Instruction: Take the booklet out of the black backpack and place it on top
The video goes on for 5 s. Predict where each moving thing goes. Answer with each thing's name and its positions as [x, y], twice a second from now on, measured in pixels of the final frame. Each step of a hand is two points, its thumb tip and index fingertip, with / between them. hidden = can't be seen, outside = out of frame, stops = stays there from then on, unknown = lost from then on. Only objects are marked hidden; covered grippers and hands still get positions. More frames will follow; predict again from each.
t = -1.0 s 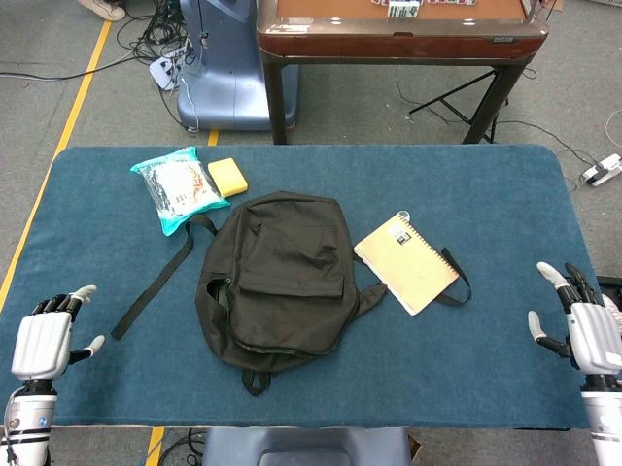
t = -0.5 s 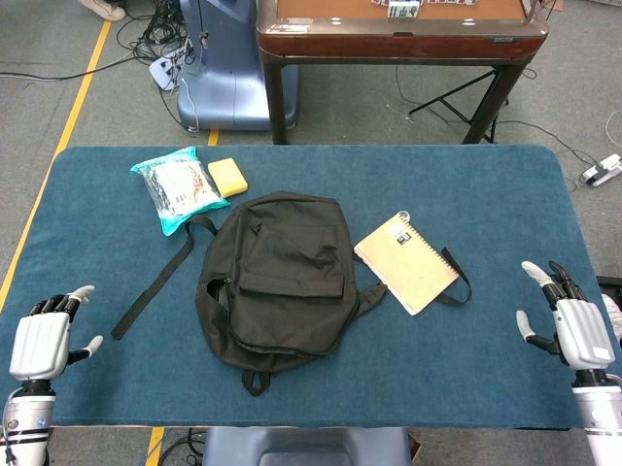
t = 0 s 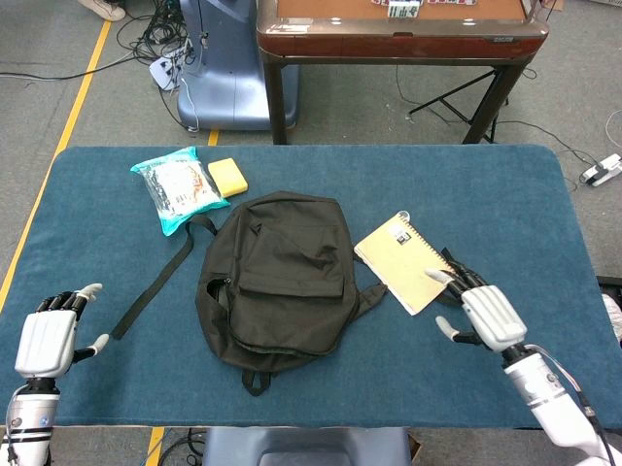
black backpack: [278, 282] [278, 282] [278, 282] [278, 282] [278, 282] [280, 281] [281, 280] [280, 280] [280, 276] [278, 267] [277, 262]
white booklet with yellow spine: hidden hidden hidden hidden [273, 288] [273, 288] [273, 288] [273, 288] [272, 285] [268, 275] [264, 267]
left robot hand: [107, 336]/[101, 285] [117, 338]/[113, 287] [118, 342]/[116, 291] [118, 342]/[115, 291] [131, 336]/[133, 285] [181, 325]/[193, 280] [247, 326]/[267, 292] [272, 324]/[289, 296] [271, 318]/[290, 288] [262, 304]/[280, 273] [255, 296]/[272, 265]
right robot hand: [437, 318]/[426, 272] [342, 350]/[315, 293] [306, 362]/[277, 304] [300, 336]/[274, 286] [297, 303]/[285, 275] [310, 251]/[307, 231] [314, 222]/[315, 203] [313, 230]/[314, 212] [313, 240]/[314, 222] stops

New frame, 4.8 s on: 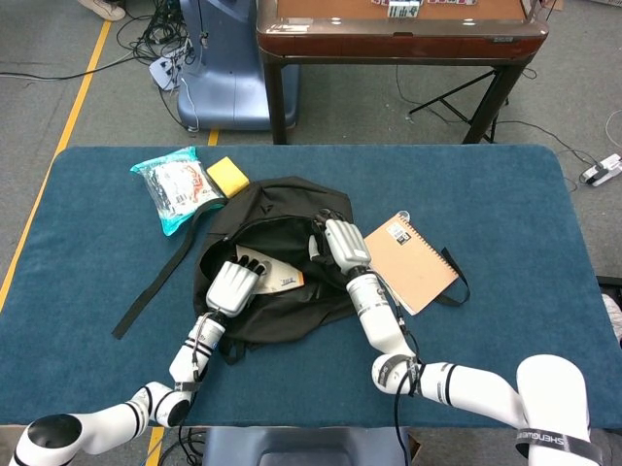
white booklet with yellow spine: [264, 267] [264, 267] [265, 263] [268, 257] [267, 253] [265, 249] [244, 253] [181, 222] [167, 201] [219, 226] [247, 246]
left robot hand: [253, 295]/[269, 264] [259, 296]/[275, 267] [257, 286]/[271, 258] [258, 278]/[271, 252] [255, 273]/[266, 249] [249, 272]/[257, 249] [224, 269]/[225, 248] [169, 247]/[161, 228] [157, 232]/[148, 206] [208, 250]/[208, 222] [213, 276]/[216, 232]
right robot hand: [312, 238]/[315, 222] [314, 237]/[318, 220] [316, 237]/[319, 220] [317, 237]/[321, 219] [320, 232]/[326, 215] [328, 225]/[334, 207] [329, 231]/[334, 212] [314, 265]/[309, 233] [328, 283]/[312, 238] [376, 267]/[363, 218] [417, 259]/[410, 208]

